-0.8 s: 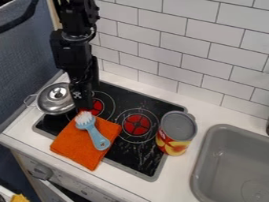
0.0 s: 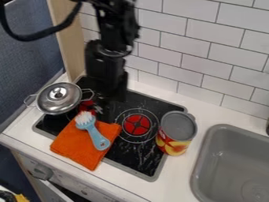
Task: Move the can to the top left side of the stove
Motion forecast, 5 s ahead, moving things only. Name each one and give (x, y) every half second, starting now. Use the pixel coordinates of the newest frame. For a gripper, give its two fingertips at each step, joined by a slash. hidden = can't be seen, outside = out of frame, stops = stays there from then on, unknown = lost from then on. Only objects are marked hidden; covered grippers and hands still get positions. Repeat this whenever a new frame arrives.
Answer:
red and yellow can: (176, 134) (176, 134) (176, 134) (176, 134) (175, 133) (166, 126) (154, 111) (138, 97) (117, 87) (110, 84) (109, 84)
black robot gripper: (107, 123)/(110, 118) (146, 152)/(150, 147) (177, 171)/(180, 166) (189, 179)/(193, 175) (186, 172)/(190, 168) (174, 155)/(177, 151) (164, 135)/(167, 130) (148, 116)/(152, 113) (127, 102)/(131, 99) (123, 97)/(126, 94) (124, 80)/(128, 78)

